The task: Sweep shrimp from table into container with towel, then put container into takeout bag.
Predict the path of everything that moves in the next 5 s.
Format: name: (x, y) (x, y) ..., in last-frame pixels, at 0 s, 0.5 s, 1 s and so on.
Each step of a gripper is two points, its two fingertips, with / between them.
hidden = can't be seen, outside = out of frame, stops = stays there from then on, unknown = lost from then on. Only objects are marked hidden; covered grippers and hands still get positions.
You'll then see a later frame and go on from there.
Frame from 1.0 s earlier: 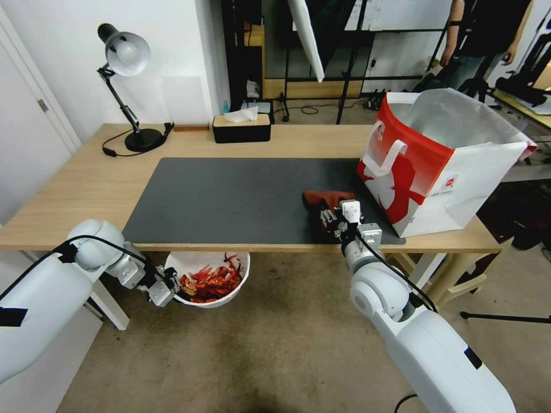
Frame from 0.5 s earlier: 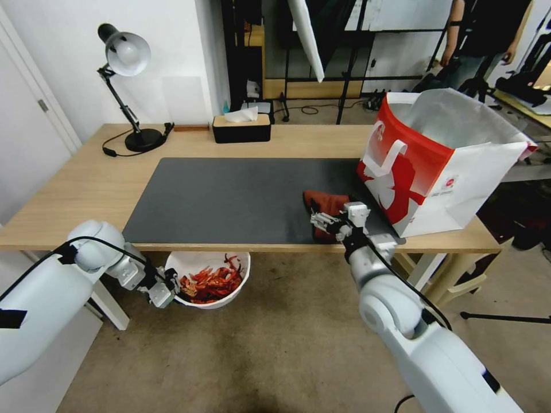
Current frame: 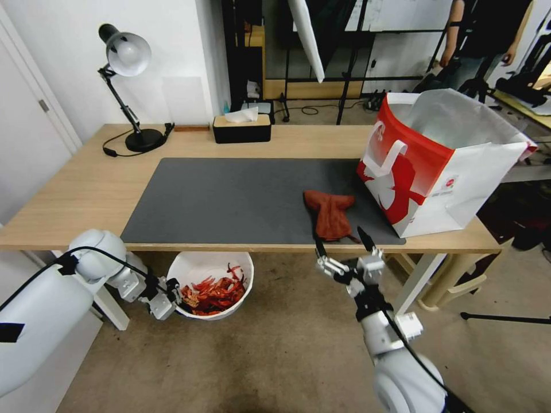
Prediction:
white container with shrimp: (210, 282) (221, 299) (235, 308) (244, 271) (245, 205) (271, 162) (319, 111) (363, 68) (428, 52) (437, 72) (441, 92)
robot's left gripper: (189, 312)/(189, 312) (195, 325)/(195, 326) (201, 342)/(201, 342) (215, 309)/(215, 309) (231, 244)/(231, 244) (259, 206)/(259, 206) (304, 156)/(304, 156) (338, 119)/(338, 119) (391, 107)/(391, 107) (401, 121)/(401, 121) (402, 141)/(402, 141)
robot's right gripper: (358, 228)/(317, 235) (365, 257)/(325, 262) (365, 262)/(325, 267) (363, 263)/(323, 269) (356, 264)/(316, 271) (351, 266)/(311, 274) stops

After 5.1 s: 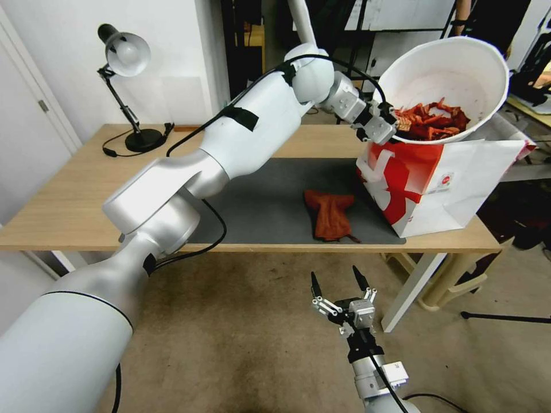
white container with shrimp: (441, 95) (445, 108) (433, 147) stops
robot's left gripper: (403, 141)/(402, 141) (420, 126)/(407, 140) (449, 102)/(424, 143) (436, 42)/(467, 76) (374, 72)/(418, 80) (334, 111)/(374, 122) (268, 161)/(305, 172) (189, 209)/(228, 217) (156, 253)/(198, 254) (154, 259)/(196, 259) (155, 258)/(196, 258)
robot's right gripper: (354, 267)/(314, 274) (352, 266)/(312, 273) (349, 268)/(310, 274) (345, 267)/(306, 275) (343, 269)/(304, 276) (351, 269)/(311, 275) (352, 270)/(311, 276) (364, 265)/(320, 268) (389, 256)/(345, 255) stops

